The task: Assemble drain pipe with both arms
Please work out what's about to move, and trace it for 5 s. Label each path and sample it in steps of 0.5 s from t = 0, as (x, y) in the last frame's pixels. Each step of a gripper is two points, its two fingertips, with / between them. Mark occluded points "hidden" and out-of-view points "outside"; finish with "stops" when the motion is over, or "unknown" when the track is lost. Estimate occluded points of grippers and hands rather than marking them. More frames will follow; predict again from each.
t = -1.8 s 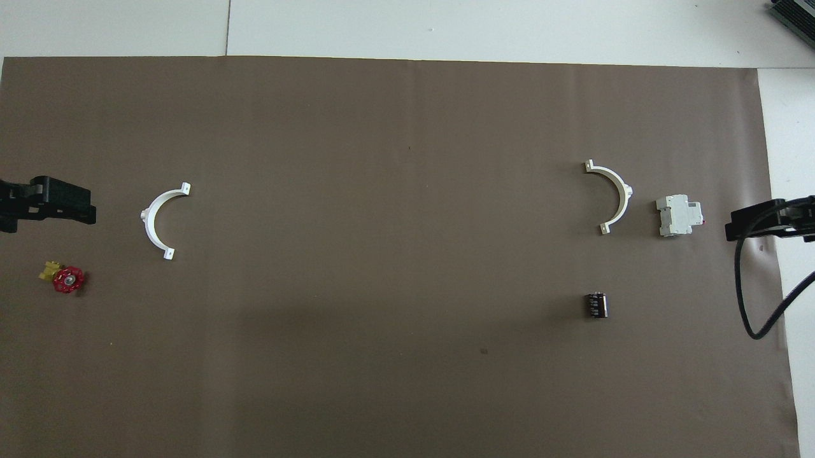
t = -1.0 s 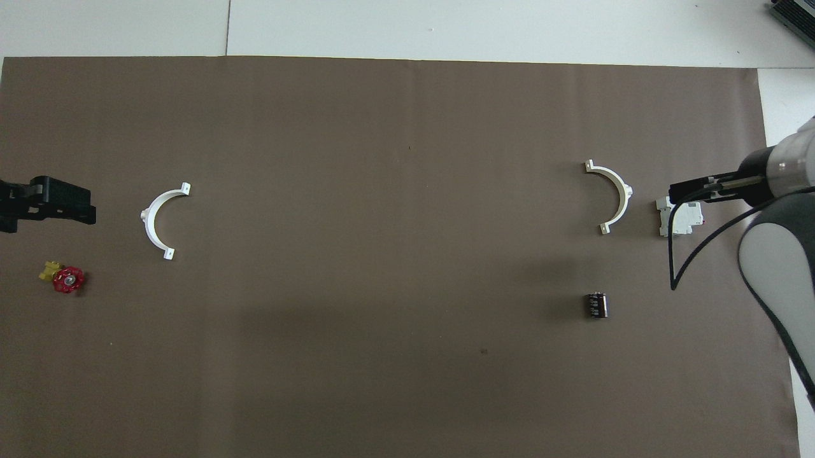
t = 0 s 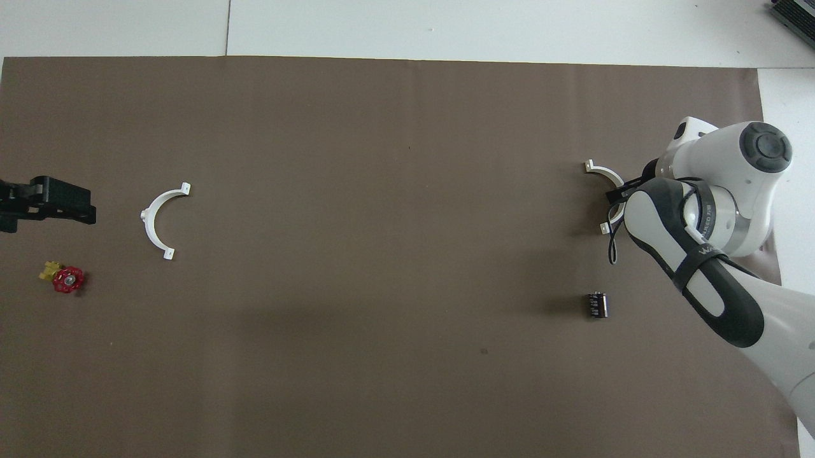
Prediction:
white half-ring pipe clamp: (610, 197) (610, 197) (569, 193) (483, 207) (438, 222) (426, 227) (414, 232) stops
left gripper: (90, 193)/(96, 219) (90, 193)/(96, 219) (90, 193)/(96, 219) (90, 193)/(96, 219) (90, 193)/(96, 219) (90, 193)/(96, 219) (90, 193)/(96, 219) (98, 189)/(103, 214) (112, 189)/(117, 211) (142, 192)/(147, 211) (150, 195)/(154, 212)
right gripper: (607, 192)/(613, 205) (613, 190)/(617, 200) (570, 180)/(574, 190) (472, 194)/(475, 204) (420, 208)/(423, 218) (409, 211)/(411, 221) (397, 213)/(398, 225) (517, 190)/(518, 207) (639, 176)/(640, 198) (694, 192)/(694, 216) (712, 203)/(708, 228)

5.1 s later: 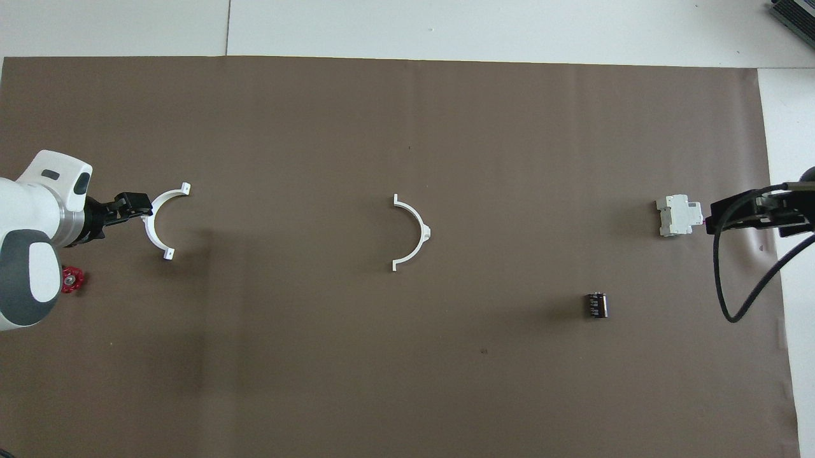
white half-ring pipe clamp: (164, 220) (164, 220) (164, 220) (164, 220) (164, 220) (210, 197) (276, 190) (345, 198) (362, 212) (367, 225) (367, 230)
left gripper: (148, 196)/(152, 212) (166, 202)/(171, 217) (175, 206)/(179, 220) (175, 206)/(179, 220) (165, 206)/(173, 223) (209, 187)/(215, 200) (280, 182)/(283, 193) (357, 190)/(360, 199) (376, 203)/(380, 212) (382, 217)/(386, 225) (383, 222)/(387, 230)

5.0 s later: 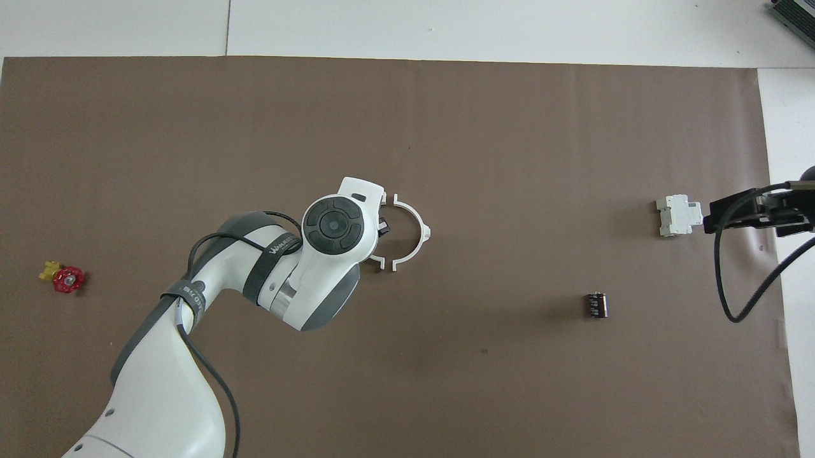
left gripper: (383, 223)/(387, 230) (385, 216)/(388, 223) (385, 216)/(388, 224) (387, 223)/(391, 231) (390, 228)/(393, 235) (391, 230)/(395, 238) (391, 230)/(395, 238) (391, 227)/(396, 239) (386, 221)/(392, 234) (309, 202)/(315, 217) (206, 192)/(210, 209)

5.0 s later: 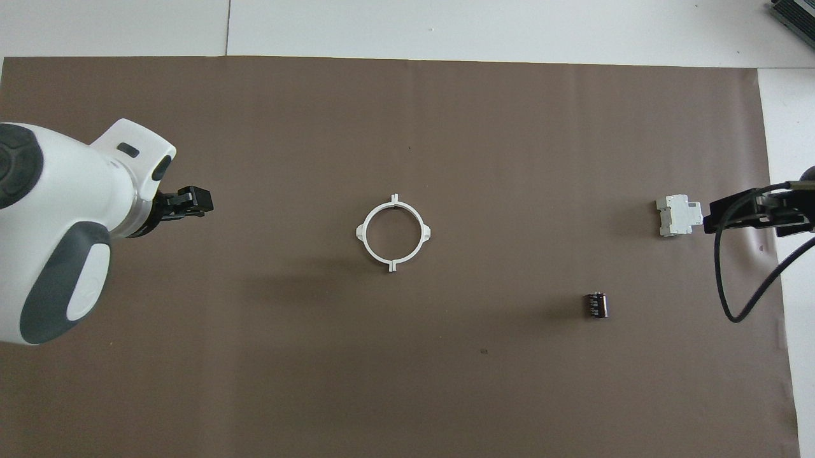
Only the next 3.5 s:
left gripper: (209, 192)/(213, 209) (137, 200)/(138, 218) (95, 200)/(97, 221) (90, 196)/(94, 219) (88, 193)/(92, 217) (90, 192)/(93, 216) (101, 193)/(102, 217) (102, 193)/(104, 218)

